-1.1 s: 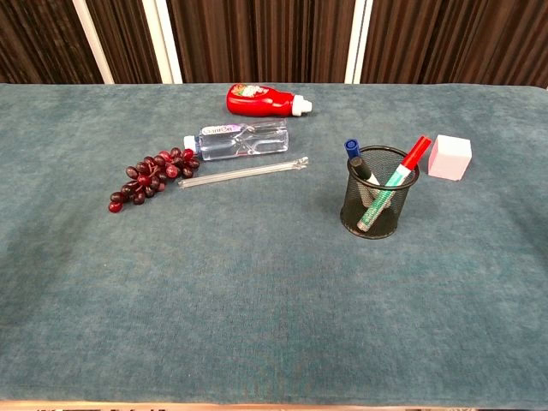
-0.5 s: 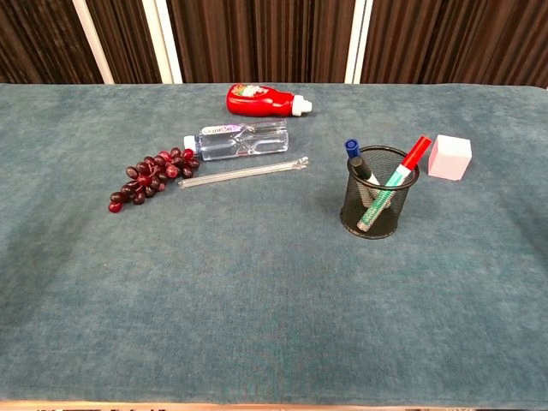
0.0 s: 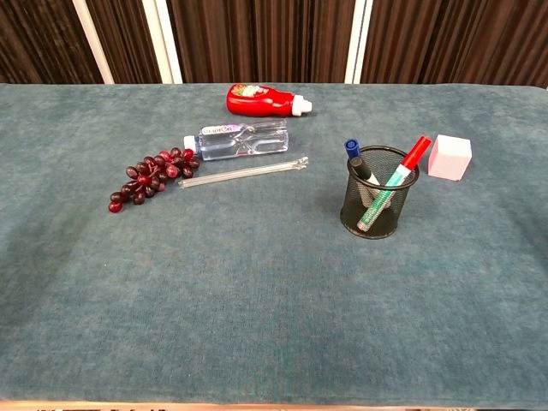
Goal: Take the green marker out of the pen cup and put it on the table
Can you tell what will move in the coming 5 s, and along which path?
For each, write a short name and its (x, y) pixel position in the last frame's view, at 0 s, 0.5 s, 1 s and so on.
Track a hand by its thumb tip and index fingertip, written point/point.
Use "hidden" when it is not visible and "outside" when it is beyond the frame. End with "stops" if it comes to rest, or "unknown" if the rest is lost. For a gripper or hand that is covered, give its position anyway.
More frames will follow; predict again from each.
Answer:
robot hand: outside outside outside outside (481, 156)/(484, 145) (457, 149)/(462, 138) (432, 142)/(438, 134) (424, 146)/(430, 138) (420, 148)/(425, 139) (413, 147)/(418, 138) (412, 146)/(416, 140)

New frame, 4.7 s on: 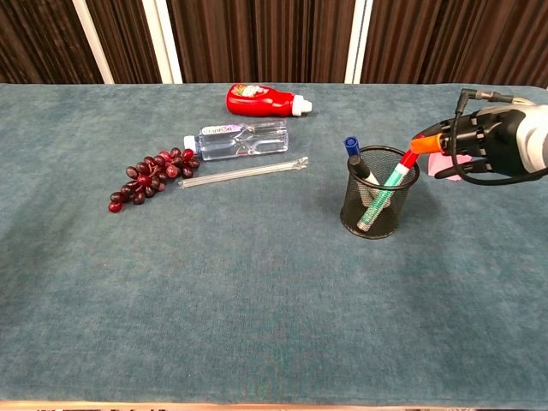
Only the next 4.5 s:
green marker with red cap: (391, 184) (391, 184) (406, 148) (442, 82) (473, 84) (470, 138) (464, 169) (480, 191) stops
robot hand: (411, 146)/(414, 139) (412, 146)/(417, 140) (423, 107)/(429, 101) (466, 37)/(471, 34) (497, 39)/(502, 35) (486, 98)/(491, 90) (466, 131)/(476, 112) (468, 116)/(485, 83) (518, 86)/(523, 33) outside

